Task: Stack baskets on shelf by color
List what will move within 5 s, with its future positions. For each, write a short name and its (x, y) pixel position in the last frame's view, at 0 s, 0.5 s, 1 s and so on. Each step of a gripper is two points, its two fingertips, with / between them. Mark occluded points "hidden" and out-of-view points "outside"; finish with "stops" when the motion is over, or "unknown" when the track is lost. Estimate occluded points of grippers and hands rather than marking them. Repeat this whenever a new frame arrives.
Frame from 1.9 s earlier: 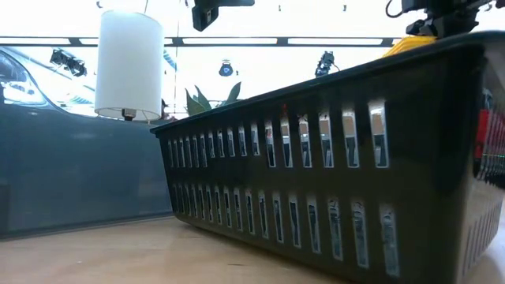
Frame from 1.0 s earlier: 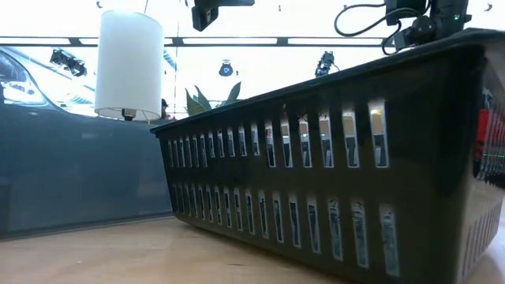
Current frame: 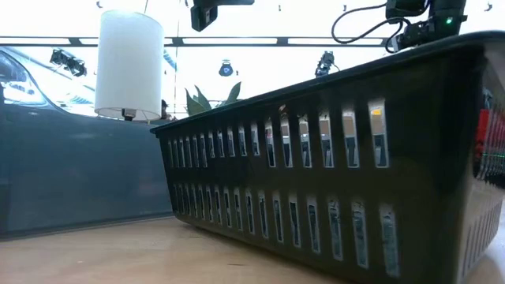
translucent gray bin: (75, 159) (75, 159) (75, 159) (75, 159) (75, 159) (75, 159) (75, 159) (75, 159) (75, 159) (81, 156) (97, 147)
robot's left gripper: (254, 0)/outside (249, 1)/outside (215, 25)/(216, 5) (202, 21)/outside (170, 5)/outside outside outside outside outside outside outside
robot's right gripper: (430, 94)/(425, 93) (411, 56)/(411, 59) (399, 37)/(396, 45) (389, 34)/(380, 43) (401, 38)/(384, 49) (415, 62)/(391, 73) (385, 36)/(370, 43) (371, 23)/(362, 29) (376, 10)/(366, 20) outside/(371, 7) outside

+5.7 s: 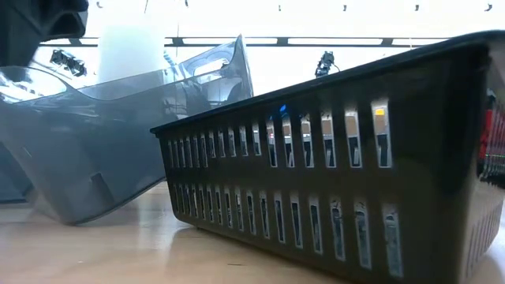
black slotted basket: (339, 160) (339, 160) (339, 160) (343, 160) (345, 160) (345, 160) (345, 160) (345, 160) (349, 161) (357, 162) (365, 163)
translucent gray bin: (118, 134) (116, 135) (101, 136) (74, 153) (63, 164) (63, 164) (63, 164) (63, 164) (65, 166) (68, 148) (87, 88)
robot's left gripper: outside/(4, 77) outside/(5, 87) outside/(28, 79) outside outside/(7, 25) outside outside outside outside outside outside

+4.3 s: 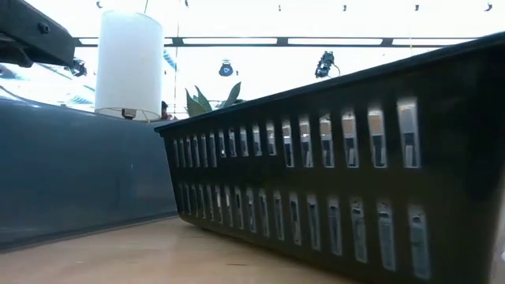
black slotted basket: (353, 162) (363, 163) stops
translucent gray bin: (67, 167) (70, 120) (134, 22) (215, 8) (271, 22) (284, 59) (287, 80) (292, 97) (297, 115) (303, 132) (302, 136)
robot's left gripper: outside outside outside (198, 21)/(198, 20) (266, 55)/(266, 55) (269, 107)/(268, 107) (266, 117)/(266, 117) (288, 87)/(288, 86) (287, 122)/(287, 121) (281, 125)/(281, 124) (269, 116)/(270, 112)

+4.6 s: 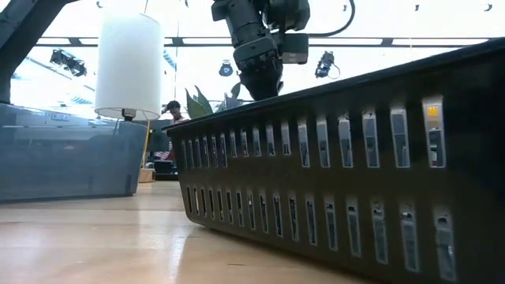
translucent gray bin: (59, 154) (59, 154) (59, 154) (59, 154) (59, 154) (57, 154) (54, 153) (51, 153) (51, 153) (51, 153) (102, 111)
robot's left gripper: (281, 125)/(280, 124) (263, 113)/(262, 107) (242, 93)/(239, 88) (182, 94)/(180, 89) (74, 77)/(67, 70) outside outside outside (112, 99)/(110, 96) (129, 131)/(114, 124) (98, 164)/(89, 163)

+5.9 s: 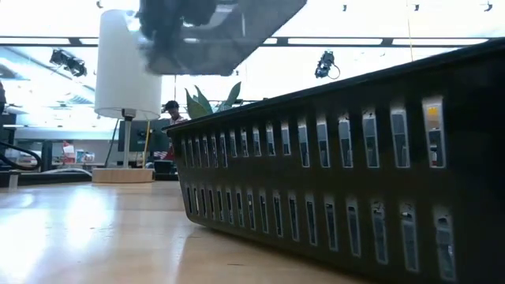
translucent gray bin: (217, 17) (300, 9) (306, 63) (306, 112) (304, 117) (304, 117) (304, 117) (304, 117) (315, 100) (337, 54) (342, 40)
robot's left gripper: (174, 51)/(174, 51) (246, 46)/(246, 46) (241, 103)/(241, 103) (234, 117)/(241, 113) (223, 102)/(231, 94) (222, 63)/(226, 58) (211, 31)/(214, 24) (208, 26)/(211, 19) (208, 24)/(211, 17) (208, 24)/(211, 17) (212, 22)/(215, 15)
robot's right gripper: outside outside outside outside outside outside (391, 58)/(349, 74) (409, 127)/(368, 130) (379, 139)/(376, 139) (393, 9)/(390, 10) (363, 10)/(362, 11)

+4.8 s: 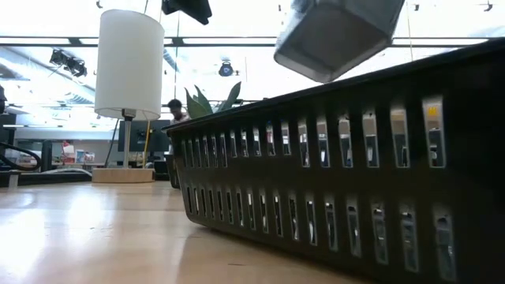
translucent gray bin: (339, 22) (346, 67) (353, 93) (357, 95) stops
robot's right gripper: outside (361, 49)/(360, 49) (364, 81)/(363, 81) (369, 84)/(365, 84) (371, 74)/(366, 76) (354, 25)/(353, 33) (396, 24)/(399, 34) (422, 103)/(433, 105) (415, 135)/(429, 133) (419, 152)/(433, 148) (424, 167)/(437, 167)

